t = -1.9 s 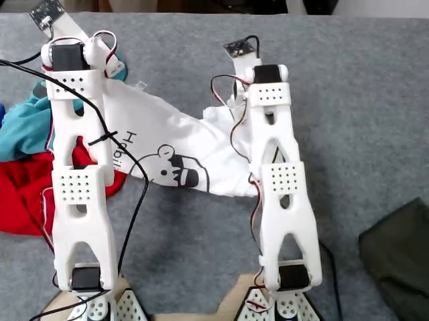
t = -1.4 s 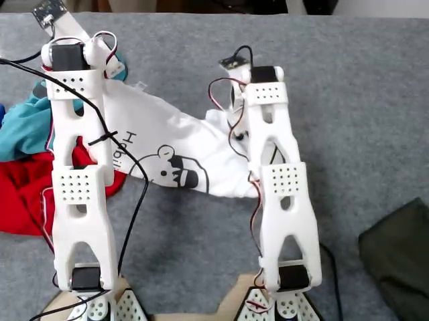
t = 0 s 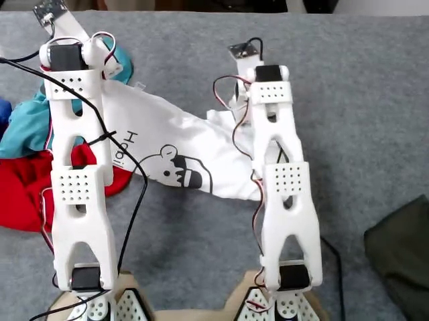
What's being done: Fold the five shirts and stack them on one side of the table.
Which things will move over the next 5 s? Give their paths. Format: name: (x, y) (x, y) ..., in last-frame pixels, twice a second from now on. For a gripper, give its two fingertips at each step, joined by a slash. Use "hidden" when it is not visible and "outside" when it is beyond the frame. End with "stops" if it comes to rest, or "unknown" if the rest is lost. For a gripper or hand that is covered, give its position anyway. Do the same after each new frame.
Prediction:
white printed T-shirt: (188, 143) (189, 141) (196, 134) (200, 132) (195, 137) (194, 137) (199, 132) (224, 108) (256, 92) (248, 104) (240, 117)
left gripper: (99, 83)/(95, 86) (99, 83)/(95, 86) (101, 82)/(96, 86) (102, 82)/(97, 85) (103, 88)/(98, 91) (103, 88)/(98, 92) (104, 83)/(99, 86) (109, 62)/(103, 67) (105, 67)/(100, 73) (109, 65)/(104, 71) (112, 63)/(107, 69)
right gripper: (245, 121)/(253, 120) (256, 103)/(263, 102) (277, 92)/(283, 90) (284, 93)/(290, 92) (265, 102)/(271, 101) (261, 102)/(270, 100) (272, 91)/(279, 90) (313, 42)/(321, 41) (364, 18)/(373, 17) (350, 25)/(358, 24) (336, 32)/(344, 31)

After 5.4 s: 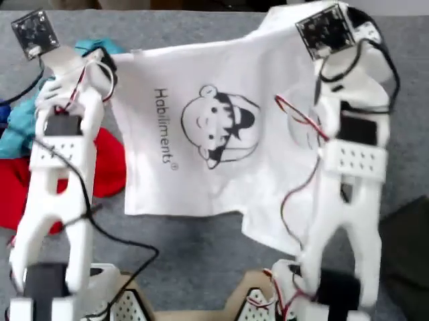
white printed T-shirt: (233, 128) (239, 134) (244, 144) (242, 150) (241, 151) (240, 152) (236, 154) stops
left gripper: (115, 62)/(110, 67) (113, 54)/(106, 63) (126, 64)/(116, 76) (155, 91)/(145, 101) (166, 114)/(159, 120) (173, 134)/(169, 137) (162, 160)/(158, 162) (170, 139)/(162, 141) (162, 102)/(154, 109) (162, 89)/(155, 99) (168, 90)/(163, 96)
right gripper: (324, 38)/(332, 37) (319, 34)/(327, 33) (314, 45)/(321, 45) (306, 68)/(312, 68) (301, 75)/(308, 75) (297, 81)/(304, 81) (296, 84)/(303, 84) stops

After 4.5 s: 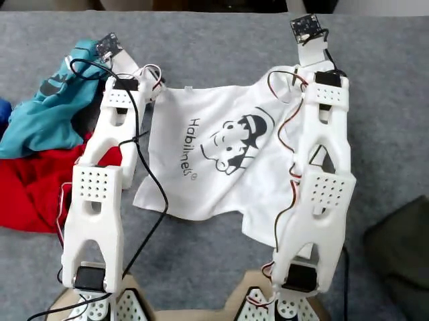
white printed T-shirt: (235, 154) (235, 154) (229, 139) (224, 124) (219, 109) (220, 114) (225, 125) (229, 130) (227, 143) (227, 155) (227, 160)
left gripper: (162, 89)/(155, 99) (168, 90)/(163, 96) (155, 67)/(149, 73) (141, 43)/(135, 49) (127, 20)/(121, 25) (128, 31)/(122, 36) (135, 58)/(129, 61) (140, 72)/(134, 75) (145, 79)/(139, 82) (145, 109)/(139, 110) (143, 145)/(137, 146)
right gripper: (296, 85)/(303, 85) (296, 85)/(303, 85) (301, 62)/(308, 62) (307, 38)/(314, 38) (312, 15)/(319, 15) (313, 23)/(321, 23) (321, 44)/(328, 44) (337, 56)/(344, 56) (334, 94)/(342, 94) (319, 134)/(326, 133) (309, 169)/(316, 167)

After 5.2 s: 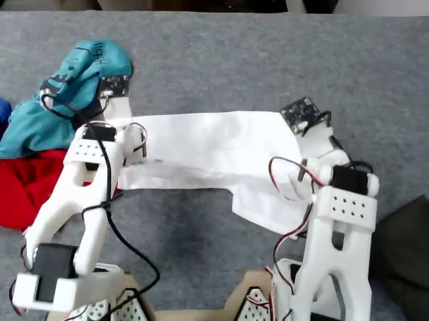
white printed T-shirt: (227, 160) (227, 161) (227, 162) (226, 163) (225, 165) (225, 165) (225, 165) (228, 156) (227, 152) stops
left gripper: (142, 162)/(136, 162) (137, 164)/(131, 164) (141, 170)/(135, 170) (139, 169)/(131, 169) (139, 170)/(126, 169) (140, 153)/(127, 152) (140, 130)/(131, 132) (139, 113)/(133, 116) (138, 108)/(133, 111) (129, 109)/(124, 111) (121, 109)/(115, 112)
right gripper: (306, 181)/(314, 179) (296, 209)/(303, 207) (293, 216)/(300, 213) (293, 216)/(302, 213) (297, 208)/(312, 202) (297, 172)/(313, 166) (290, 128)/(303, 123) (295, 121)/(303, 118) (296, 119)/(304, 118) (277, 146)/(287, 142) (258, 173)/(270, 166)

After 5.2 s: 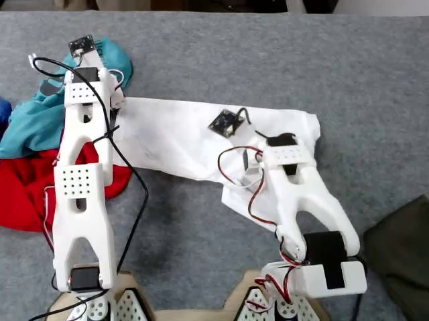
left gripper: (117, 109)/(112, 112) (117, 109)/(112, 112) (126, 108)/(121, 111) (131, 106)/(126, 109) (135, 105)/(130, 107) (130, 104)/(125, 107) (112, 106)/(106, 109) (93, 107)/(88, 110) stops
right gripper: (250, 183)/(263, 176) (240, 204)/(253, 197) (272, 160)/(285, 153) (287, 136)/(298, 132) (295, 123)/(304, 121) (292, 126)/(301, 125) (274, 154)/(287, 150) (255, 182)/(272, 176) (253, 219)/(268, 211) (245, 217)/(260, 209) (246, 212)/(256, 206)

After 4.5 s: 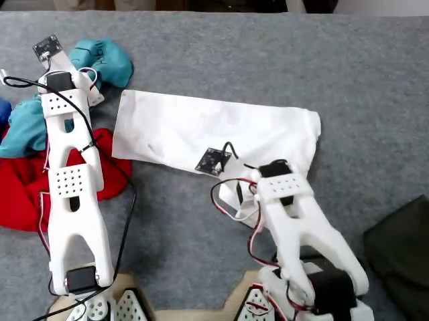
white printed T-shirt: (223, 146) (223, 146) (223, 147) (219, 142) (215, 134) (214, 133) (214, 134) (214, 134) (214, 134) (217, 134) (231, 136)
right gripper: (245, 217)/(260, 209) (246, 212)/(256, 206) (247, 207)/(253, 203) (253, 174)/(259, 171) (257, 142)/(263, 139) (254, 132)/(262, 129) (253, 134)/(265, 130) (280, 138)/(292, 136) (297, 142)/(308, 142) (302, 147)/(309, 148) (318, 148)/(324, 150)

